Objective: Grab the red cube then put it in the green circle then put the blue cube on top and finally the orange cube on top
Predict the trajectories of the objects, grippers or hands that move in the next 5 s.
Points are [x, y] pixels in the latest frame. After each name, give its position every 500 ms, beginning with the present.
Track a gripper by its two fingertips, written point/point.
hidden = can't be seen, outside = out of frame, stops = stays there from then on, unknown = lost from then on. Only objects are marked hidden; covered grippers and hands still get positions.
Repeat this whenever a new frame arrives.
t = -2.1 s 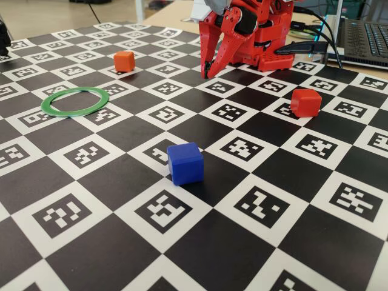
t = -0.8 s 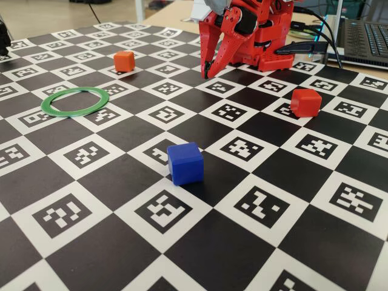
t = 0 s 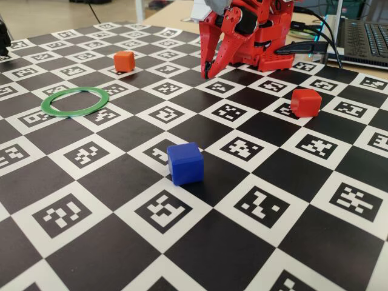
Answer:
red robot gripper: [209, 78]/[205, 78] [206, 48]/[203, 49] outside outside [272, 25]/[310, 25] [293, 72]/[318, 62] [287, 90]/[311, 79] [284, 107]/[305, 93] [294, 115]/[303, 98] [313, 121]/[302, 100] [320, 124]/[298, 100]

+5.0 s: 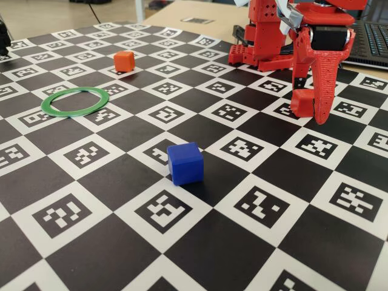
red cube: [306, 102] [306, 102] [305, 102] [277, 81] [206, 29] [139, 20] [97, 49] [69, 82] [69, 87] [72, 90] [71, 91]
red robot gripper: [320, 124]/[298, 100] [320, 122]/[302, 102] [312, 119]/[302, 102] [277, 93]/[276, 81] [198, 35]/[212, 26] [126, 28]/[150, 17] [82, 58]/[109, 46] [53, 90]/[82, 81] [52, 95]/[81, 86] [56, 98]/[84, 89] [51, 100]/[91, 87]

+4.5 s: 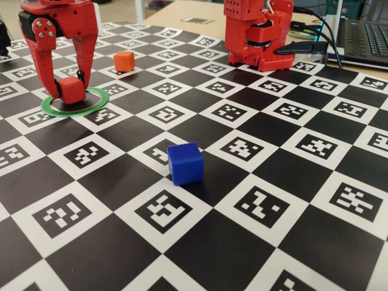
red robot gripper: [56, 98]/[84, 89] [51, 100]/[91, 87] [46, 101]/[98, 85] [78, 74]/[133, 66] [119, 40]/[177, 42] [160, 64]/[216, 60] [168, 120]/[222, 102] [172, 167]/[223, 137] [163, 177]/[220, 148] [150, 180]/[218, 156] [125, 168]/[207, 158]

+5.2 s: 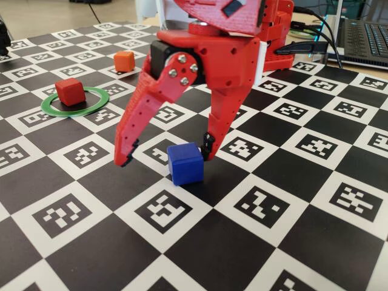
blue cube: [186, 164] [186, 164] [184, 165] [172, 147] [144, 99] [115, 52] [96, 28] [75, 45] [72, 53] [69, 62] [67, 69]
red robot gripper: [120, 165]/[206, 161] [120, 165]/[207, 164] [146, 170]/[205, 166] [151, 152]/[192, 148] [123, 103]/[163, 100] [96, 53]/[135, 52] [81, 31]/[113, 28] [58, 48]/[91, 45] [55, 57]/[88, 53] [52, 65]/[84, 61] [51, 73]/[82, 68]

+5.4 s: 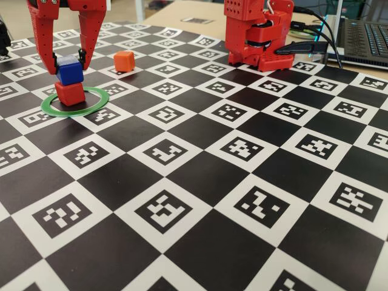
red robot gripper: [53, 75]/[84, 70] [28, 75]/[84, 70] [26, 43]/[94, 44] [56, 7]/[119, 12] [75, 13]/[130, 16] [89, 30]/[136, 29] [100, 49]/[142, 45] [100, 62]/[145, 59] [97, 60]/[143, 63] [100, 60]/[138, 65] [106, 60]/[136, 66]

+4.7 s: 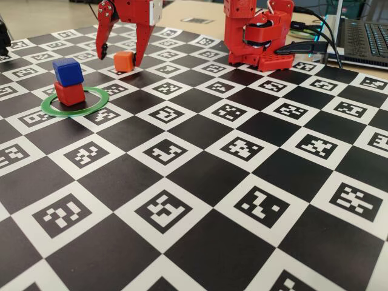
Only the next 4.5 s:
orange cube: [124, 61] [123, 61] [118, 52] [98, 38] [75, 31] [68, 41] [61, 43] [62, 46] [63, 49] [61, 50]
red robot gripper: [101, 59]/[136, 66] [109, 61]/[136, 66] [107, 54]/[130, 56] [83, 43]/[111, 42] [56, 38]/[88, 35] [49, 48]/[80, 44] [41, 49]/[74, 46] [43, 53]/[75, 49] [36, 53]/[76, 51] [0, 42]/[76, 52]

